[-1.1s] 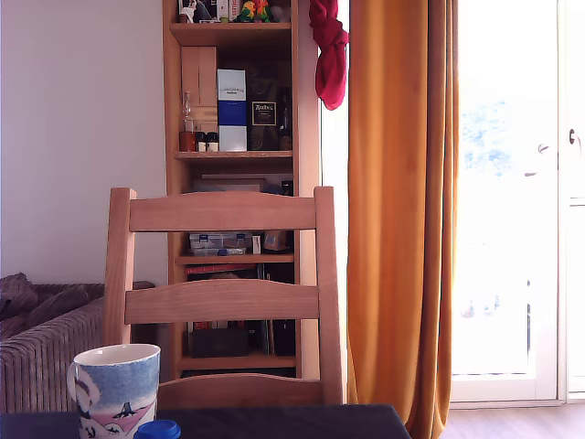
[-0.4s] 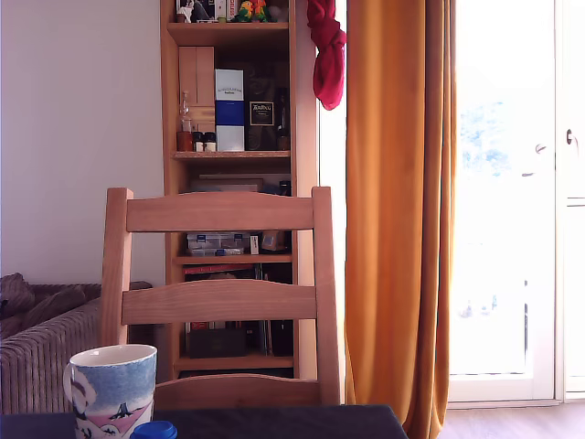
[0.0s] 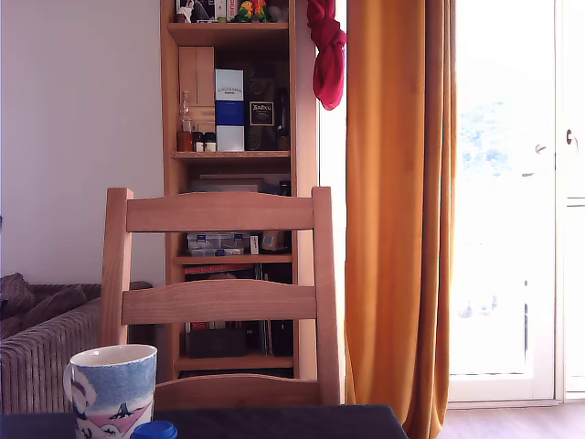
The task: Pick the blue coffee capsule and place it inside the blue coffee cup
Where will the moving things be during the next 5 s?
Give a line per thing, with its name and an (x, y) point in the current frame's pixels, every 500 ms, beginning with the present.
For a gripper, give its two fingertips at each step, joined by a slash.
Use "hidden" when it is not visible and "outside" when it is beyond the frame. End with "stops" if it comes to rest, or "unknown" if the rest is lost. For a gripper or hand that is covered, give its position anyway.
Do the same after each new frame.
blue coffee capsule: (154, 437) (154, 437) (154, 437) (154, 437) (154, 437) (154, 437) (154, 437) (182, 411) (215, 336) (164, 289) hidden
gripper: outside (45, 279)/(55, 267) (102, 320)/(150, 292) (117, 375)/(191, 349) outside/(187, 425) outside outside (180, 427)/(214, 418) (209, 350)/(238, 341) (158, 303)/(187, 297) (112, 307)/(143, 305)

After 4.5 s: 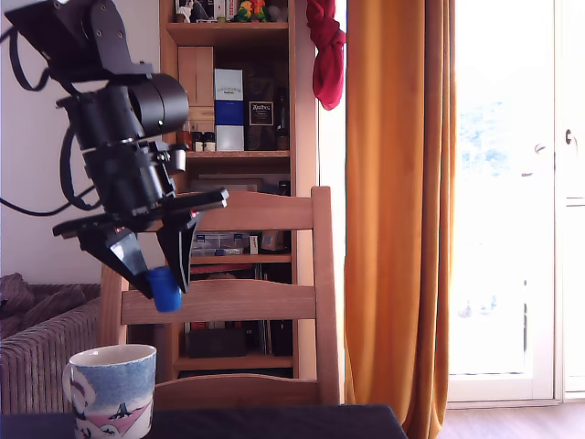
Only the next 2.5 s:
gripper: (158, 303)/(187, 297) (112, 307)/(143, 305) (91, 309)/(128, 307) (89, 307)/(111, 307) (120, 235)/(120, 235) (105, 146)/(106, 146)

